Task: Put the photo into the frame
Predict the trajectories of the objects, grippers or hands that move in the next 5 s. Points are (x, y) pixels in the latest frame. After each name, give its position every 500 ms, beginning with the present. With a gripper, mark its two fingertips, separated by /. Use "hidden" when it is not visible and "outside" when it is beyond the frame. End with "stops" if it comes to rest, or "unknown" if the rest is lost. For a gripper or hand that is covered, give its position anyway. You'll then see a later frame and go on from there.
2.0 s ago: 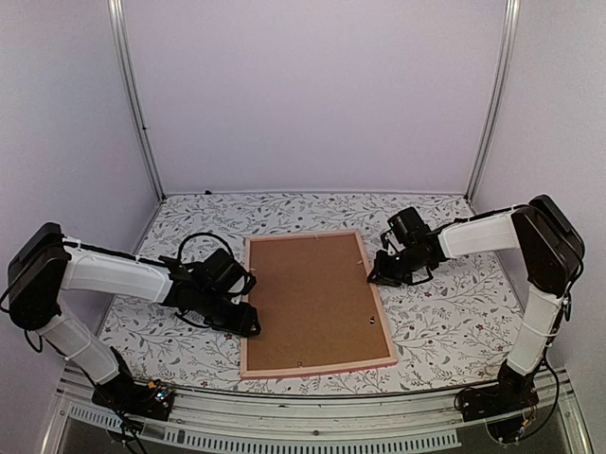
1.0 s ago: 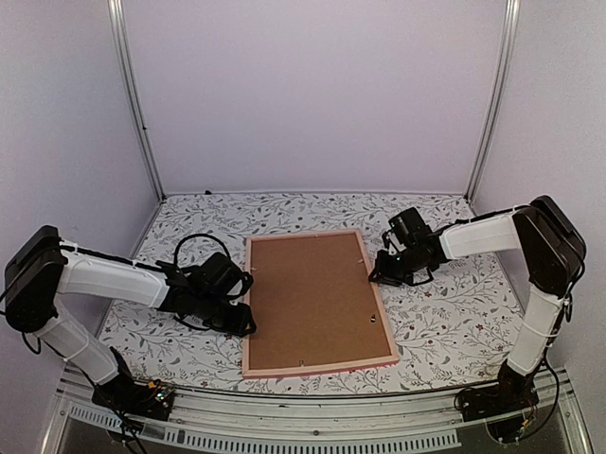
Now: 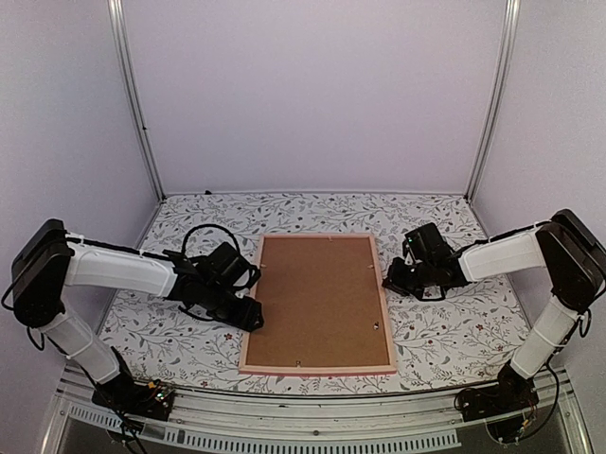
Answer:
robot's left gripper: (242, 318)/(262, 324) (239, 322)/(253, 325) (241, 321)/(250, 324) (241, 318)/(249, 320) (242, 313)/(248, 315) (231, 312)/(251, 317) (238, 312)/(252, 316) (243, 311)/(250, 313) (235, 301)/(255, 306) (244, 300)/(264, 303) (248, 302)/(268, 306)
robot's right gripper: (383, 284)/(384, 284) (382, 282)/(383, 283) (381, 282)/(382, 283) (381, 283)/(382, 284) (380, 283)/(381, 283) (378, 282)/(379, 282) (375, 281)/(376, 282) (373, 284)/(374, 284) (368, 280)/(375, 282) (367, 282)/(382, 287) (364, 292)/(379, 296)

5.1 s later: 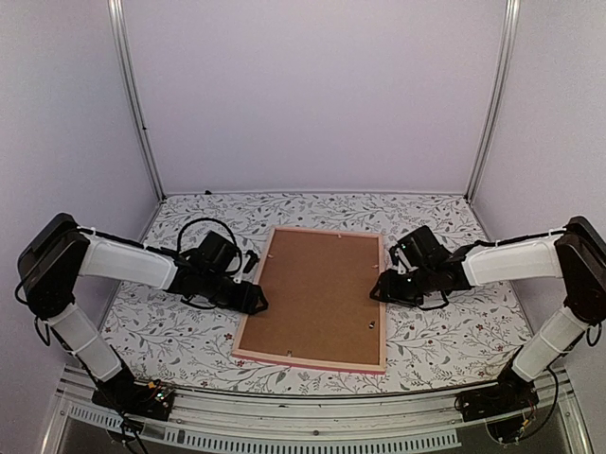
robot's left gripper: (248, 303)/(267, 307) (249, 309)/(268, 313) (251, 319)/(270, 325) (248, 317)/(270, 324) stops
robot's right gripper: (371, 295)/(387, 299) (379, 307)/(392, 310) (377, 293)/(385, 294) (374, 299)/(393, 300) (376, 305)/(392, 305) (380, 306)/(390, 306) (379, 306)/(387, 306) (374, 306)/(386, 305) (378, 306)/(387, 307) (382, 305)/(387, 306) (381, 300)/(393, 303)

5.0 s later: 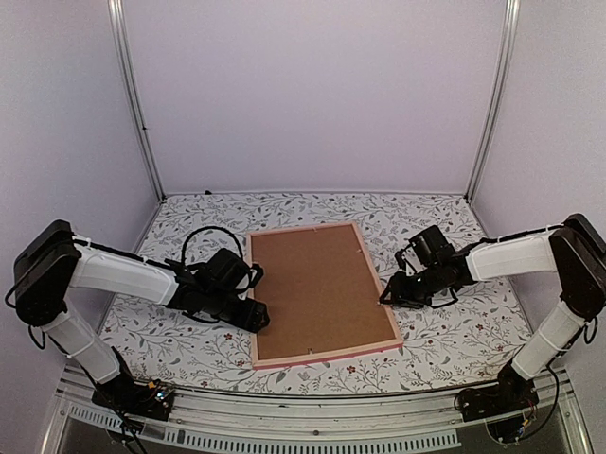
robot's left gripper: (244, 314)/(267, 322) (244, 314)/(267, 321) (243, 313)/(267, 321) (243, 313)/(267, 321) (242, 313)/(266, 320) (236, 312)/(259, 319) (239, 318)/(255, 322) (245, 317)/(253, 319) (236, 314)/(254, 318) (231, 308)/(253, 312) (247, 296)/(270, 307)
robot's right gripper: (381, 300)/(393, 303) (379, 302)/(392, 304) (376, 302)/(389, 302) (377, 302)/(386, 301) (372, 304)/(383, 301) (373, 304)/(385, 303) (373, 304)/(385, 303) (373, 304)/(385, 303) (372, 304)/(384, 303) (371, 303)/(382, 302) (376, 298)/(380, 298)

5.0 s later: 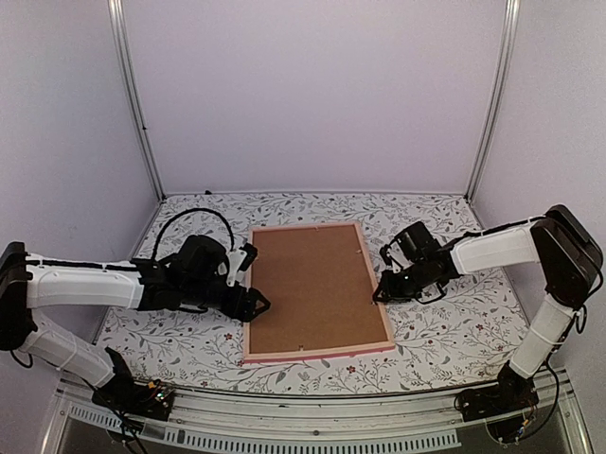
pink picture frame: (312, 287) (306, 282) (304, 281) (304, 281) (303, 278) (303, 277) (302, 274) (302, 271) (299, 252) (294, 222) (268, 187)
robot's left gripper: (247, 296)/(270, 307) (316, 307)/(332, 331) (340, 331)/(347, 349) (344, 336)/(345, 340) (346, 326)/(347, 331) (342, 328)/(344, 334) (337, 310)/(348, 340) (336, 308)/(341, 324) (336, 296)/(338, 307) (341, 210)/(346, 221) (296, 129)/(305, 136)
robot's right gripper: (376, 298)/(380, 298) (367, 285)/(374, 285) (372, 275)/(386, 277) (381, 298)/(398, 300) (376, 296)/(393, 302) (377, 301)/(381, 305) (378, 297)/(382, 301) (378, 293)/(382, 297) (375, 267)/(385, 278) (408, 193)/(418, 206) (413, 196)/(423, 209)

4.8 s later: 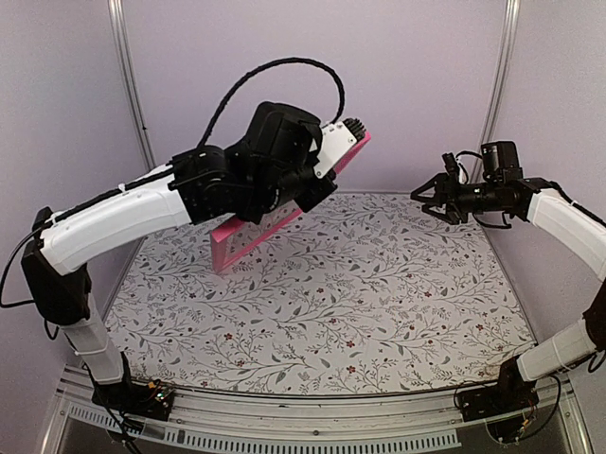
pink picture frame: (279, 196) (260, 181) (268, 201) (278, 232) (288, 257) (303, 278) (319, 297) (329, 308) stops
robot's left gripper: (318, 158)/(326, 167) (260, 99)/(269, 102) (233, 122)/(238, 119) (215, 169)/(218, 164) (216, 215)/(218, 209) (221, 263)/(227, 251) (237, 307)/(246, 295) (241, 321)/(256, 309) (220, 290)/(246, 284) (234, 261)/(263, 260) (253, 266)/(279, 265)
robot's right gripper: (412, 196)/(423, 209) (411, 200)/(421, 212) (408, 210)/(419, 223) (407, 222)/(417, 234) (400, 238)/(410, 251) (391, 251)/(401, 262) (388, 258)/(400, 269) (388, 270)/(403, 280) (385, 290)/(404, 296) (391, 326)/(417, 333) (396, 340)/(422, 349)

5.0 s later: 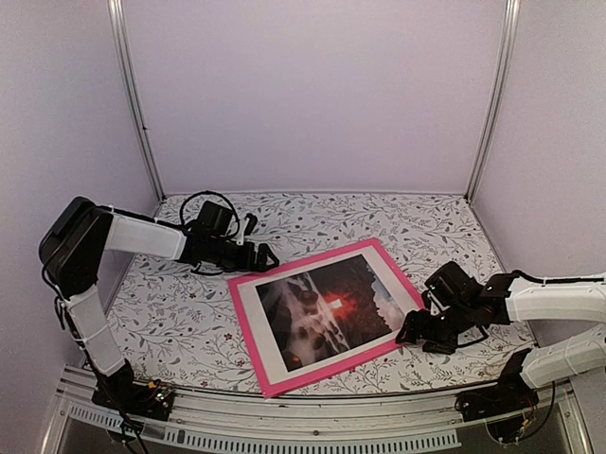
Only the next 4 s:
pink picture frame: (329, 309) (326, 304) (323, 298) stops
robot's left gripper: (252, 265)/(278, 264) (254, 268)/(278, 268) (241, 295)/(263, 295) (250, 316)/(270, 320) (245, 269)/(275, 277) (216, 221)/(251, 228) (164, 186)/(202, 188) (160, 193)/(198, 197) (162, 193)/(199, 197)
robot's right gripper: (397, 341)/(423, 349) (380, 322)/(407, 331) (371, 281)/(398, 289) (363, 257)/(387, 263) (373, 251)/(400, 252) (396, 223)/(426, 222) (410, 207)/(444, 205) (421, 212)/(456, 212) (418, 214)/(452, 214)

